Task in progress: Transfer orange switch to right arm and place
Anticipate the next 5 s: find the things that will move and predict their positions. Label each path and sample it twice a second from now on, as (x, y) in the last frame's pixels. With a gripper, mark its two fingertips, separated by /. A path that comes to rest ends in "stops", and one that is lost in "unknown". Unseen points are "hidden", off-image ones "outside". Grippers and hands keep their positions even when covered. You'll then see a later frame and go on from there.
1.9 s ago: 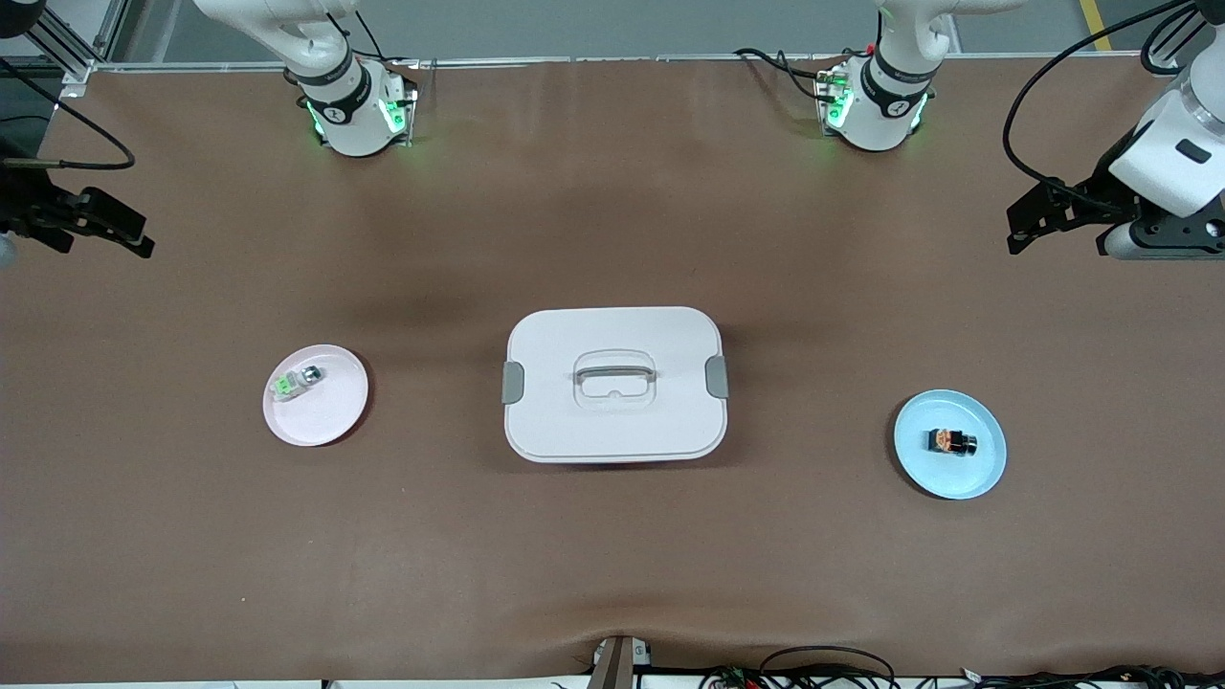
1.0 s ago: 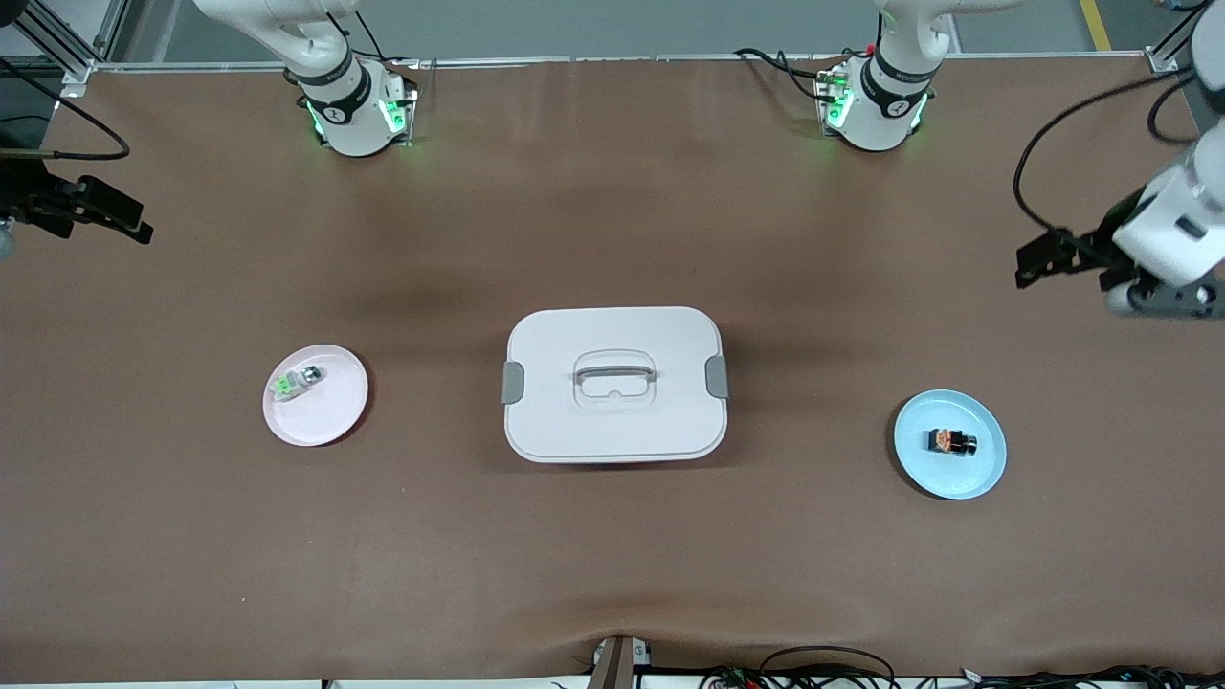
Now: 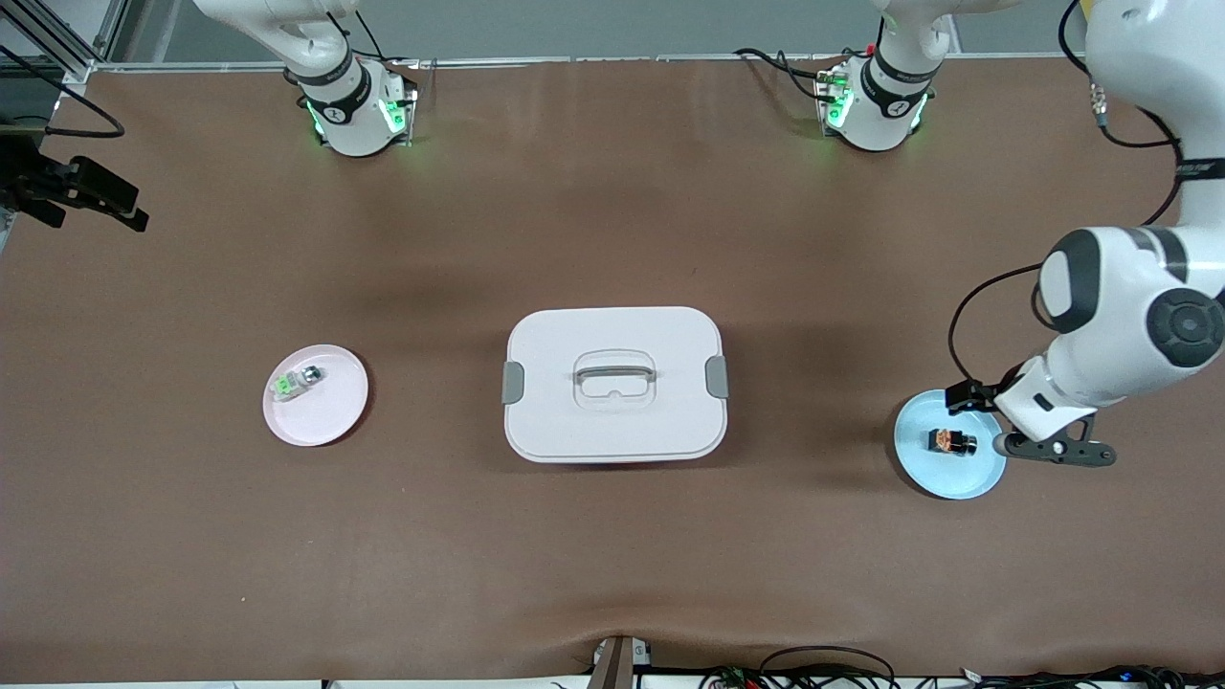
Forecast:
orange and black switch: (951, 442) (951, 442) (951, 442) (951, 442) (951, 442) (953, 447) (970, 448) (945, 422) (888, 381) (807, 336) (701, 292)
robot's left gripper: (953, 411)/(1014, 418) (944, 417)/(998, 426) (936, 426)/(989, 436) (931, 433)/(983, 443) (931, 440)/(979, 450) (935, 449)/(974, 456) (956, 454)/(999, 464) (939, 427)/(985, 432) (880, 391)/(925, 388) (800, 349)/(841, 335) (689, 295)/(726, 268)
robot's right gripper: (64, 220)/(141, 224) (65, 220)/(142, 223) (64, 221)/(141, 224) (58, 226)/(136, 230) (57, 228)/(135, 231) (58, 228)/(136, 231) (58, 227)/(136, 231) (54, 226)/(132, 231) (38, 220)/(114, 228) (38, 215)/(116, 221) (125, 211)/(191, 211)

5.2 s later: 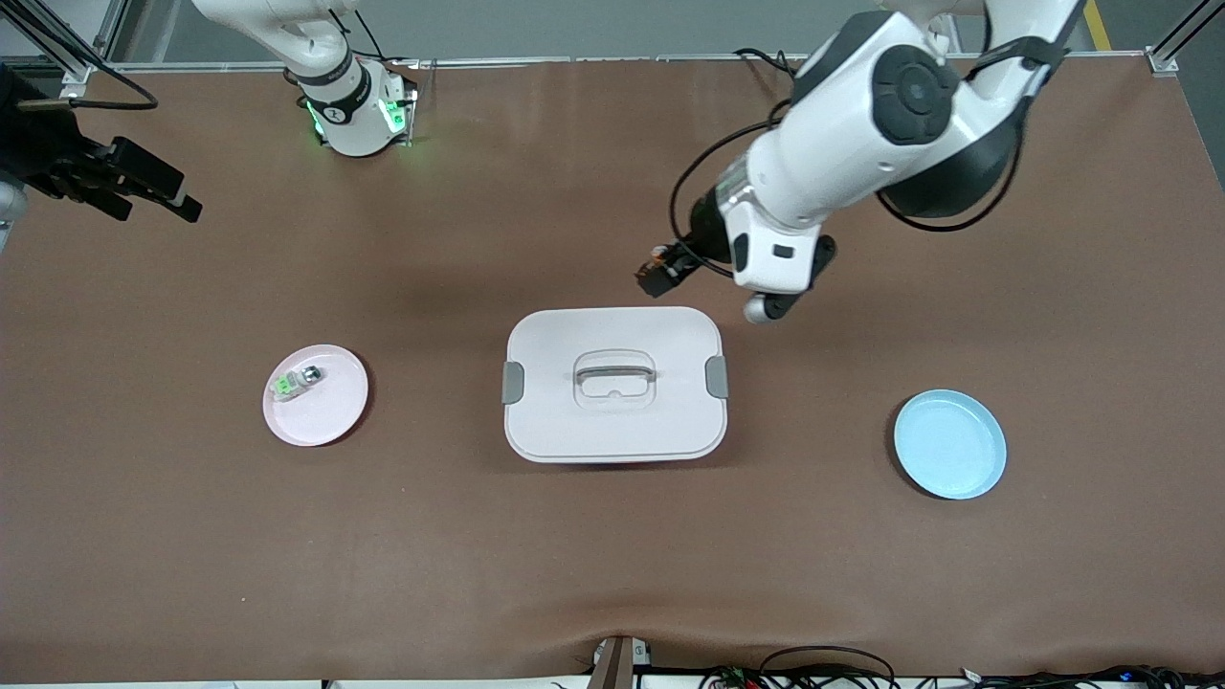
orange and black switch: (655, 274) (564, 266) (526, 274) (513, 258) (518, 265) (523, 278) (527, 280) (528, 282) (529, 286) (530, 290) (479, 318)
robot's left gripper: (644, 285)/(677, 253) (554, 285)/(573, 243) (523, 292)/(528, 243) (510, 279)/(515, 230) (514, 283)/(517, 235) (521, 292)/(523, 244) (523, 296)/(526, 247) (524, 296)/(526, 248) (524, 297)/(526, 249) (539, 319)/(541, 254) (624, 355)/(635, 293)
robot's right gripper: (131, 213)/(196, 214) (182, 221)/(229, 219) (285, 205)/(320, 199) (361, 215)/(402, 204) (435, 251)/(476, 245) (490, 267)/(535, 261) (504, 266)/(548, 261) (524, 268)/(543, 265) (525, 268)/(543, 266) (529, 275)/(546, 273) (477, 310)/(497, 300)

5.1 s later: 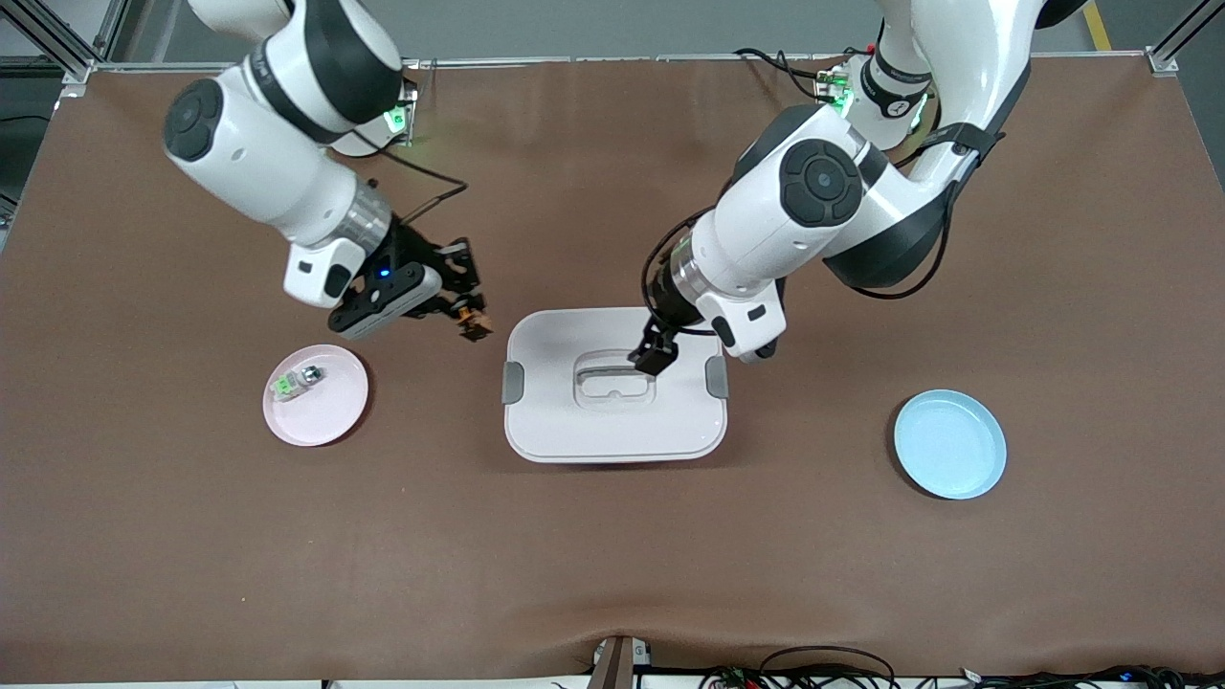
orange and black switch: (473, 322) (365, 331) (332, 342) (326, 359) (331, 380) (336, 393) stops
robot's left gripper: (633, 357)/(647, 296) (708, 369)/(753, 325) (828, 364)/(892, 337) (924, 341)/(999, 319) (969, 308)/(1054, 295) (990, 261)/(1075, 255) (987, 252)/(1071, 245) (976, 256)/(1057, 251) (976, 258)/(1057, 254) (971, 259)/(1052, 255) (964, 266)/(1044, 262)
robot's right gripper: (463, 315)/(483, 303) (350, 333)/(365, 314) (307, 347)/(315, 326) (299, 366)/(305, 347) (314, 389)/(318, 371) (326, 406)/(330, 389) (325, 413)/(335, 376) (296, 408)/(314, 356) (228, 362)/(276, 318) (169, 335)/(234, 307) (90, 312)/(164, 293)

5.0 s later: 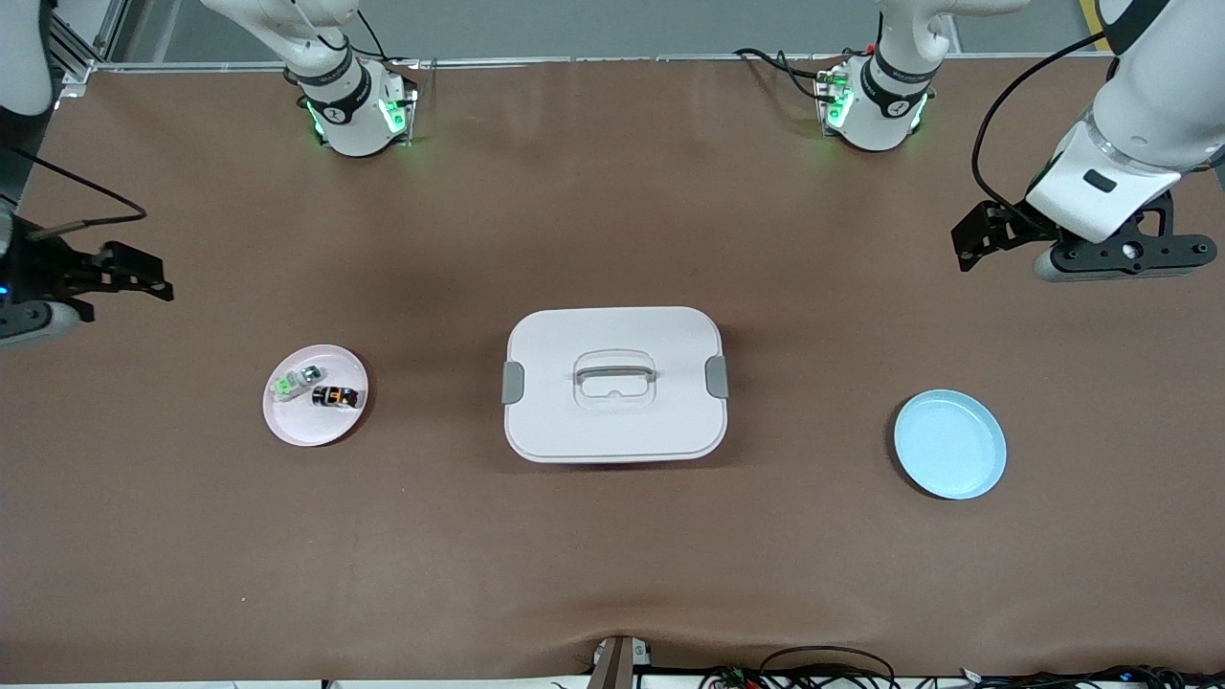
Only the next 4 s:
robot's left gripper: (964, 266)/(1044, 262) (967, 267)/(1048, 263) (965, 267)/(1043, 263) (971, 268)/(1049, 263) (997, 267)/(1075, 258) (1001, 264)/(1079, 256) (1008, 250)/(1090, 247) stops
robot's right gripper: (93, 313)/(166, 293) (71, 302)/(149, 293) (74, 294)/(150, 300) (61, 286)/(141, 285) (51, 282)/(132, 276) (41, 276)/(122, 269) (29, 265)/(107, 257) (14, 249)/(94, 242) (10, 243)/(90, 236)

